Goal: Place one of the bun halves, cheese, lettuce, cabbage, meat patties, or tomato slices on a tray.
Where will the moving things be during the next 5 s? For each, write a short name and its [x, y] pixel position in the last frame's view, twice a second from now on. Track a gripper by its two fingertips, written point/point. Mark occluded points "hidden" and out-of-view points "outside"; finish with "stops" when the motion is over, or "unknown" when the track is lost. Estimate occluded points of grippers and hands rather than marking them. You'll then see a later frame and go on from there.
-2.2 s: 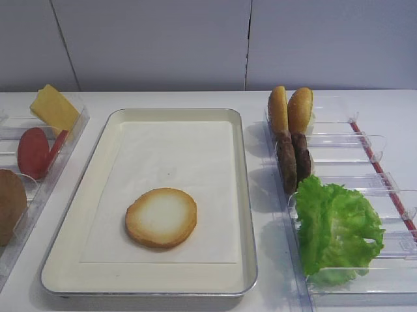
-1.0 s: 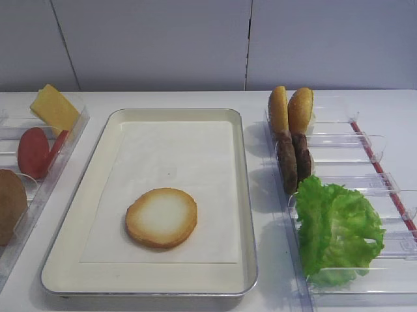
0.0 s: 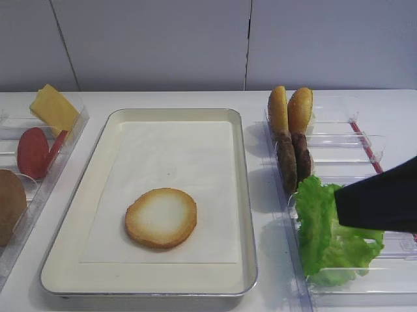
round green lettuce leaf: [313, 226] [313, 226] [313, 226] [313, 226] [313, 226] [314, 226] [315, 226] [318, 225] [323, 219] [296, 207] [248, 189]
robot's right gripper: [350, 211]/[384, 217] [329, 179]/[363, 191] [288, 156]/[334, 159] [290, 183]/[344, 190] [291, 192]/[328, 197] [296, 200]/[324, 203] [304, 206]/[323, 208] [312, 209]/[317, 209] [318, 208]/[323, 209] [316, 189]/[321, 189] [241, 169]/[246, 170]

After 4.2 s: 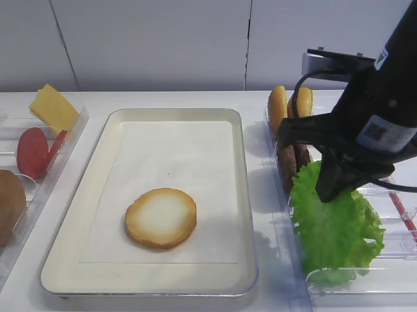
round green lettuce leaf: [324, 217] [277, 200] [229, 182] [178, 182] [140, 194] [128, 202] [135, 208] [146, 216] [152, 218] [157, 219] [162, 218]
robot's right gripper: [322, 196]/[327, 196] [289, 181]/[294, 182] [222, 153]/[227, 154] [185, 160]/[189, 162] [125, 173]/[129, 174] [123, 183]/[127, 184] [137, 193]/[141, 194] [159, 198]/[163, 198] [166, 201]/[170, 201] [148, 203]/[187, 199] [155, 204]/[197, 194]

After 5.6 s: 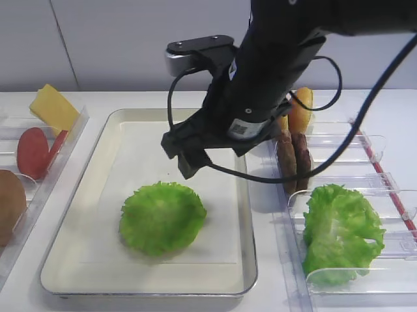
robot's right gripper: [190, 170]/[231, 154] [254, 166]/[290, 141] [280, 124]/[322, 97] [348, 125]/[395, 92] outside outside outside stops

